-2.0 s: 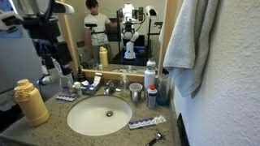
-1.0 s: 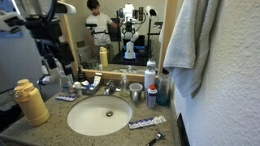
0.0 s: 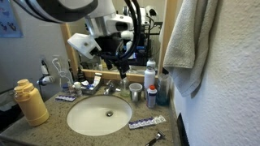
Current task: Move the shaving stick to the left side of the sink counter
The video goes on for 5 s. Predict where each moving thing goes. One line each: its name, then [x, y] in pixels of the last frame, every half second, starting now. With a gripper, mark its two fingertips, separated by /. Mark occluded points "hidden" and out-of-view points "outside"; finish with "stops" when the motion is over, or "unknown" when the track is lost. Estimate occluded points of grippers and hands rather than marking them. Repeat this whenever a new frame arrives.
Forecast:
black and silver razor: [154, 140] [154, 140] [154, 140] [154, 140] [154, 140] [154, 140] [154, 140] [154, 140] [154, 140] [151, 135] [151, 134]
gripper: [124, 77]/[111, 69] [136, 92]/[123, 82] [144, 107]/[131, 96] [149, 121]/[136, 109] [150, 143]/[137, 127] outside/[134, 134] outside/[133, 136] outside/[136, 137] outside/[138, 137] [143, 141]/[141, 138] [145, 141]/[143, 139]

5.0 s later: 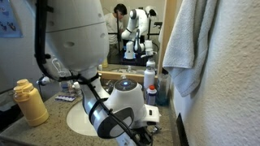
black and silver razor: [151, 134] [153, 124] [140, 107] [111, 87] [90, 81] [86, 82] [84, 83] [82, 84] [81, 88] stops
gripper: [145, 141]/[143, 139] [147, 133]/[145, 131] [132, 116]/[130, 115] [112, 97]/[110, 96] [89, 82]/[87, 82] [89, 83]/[88, 83] [90, 82]/[88, 82] [86, 85]/[84, 85] [83, 87]/[81, 88] [85, 84]/[83, 84] [88, 82]/[81, 84]

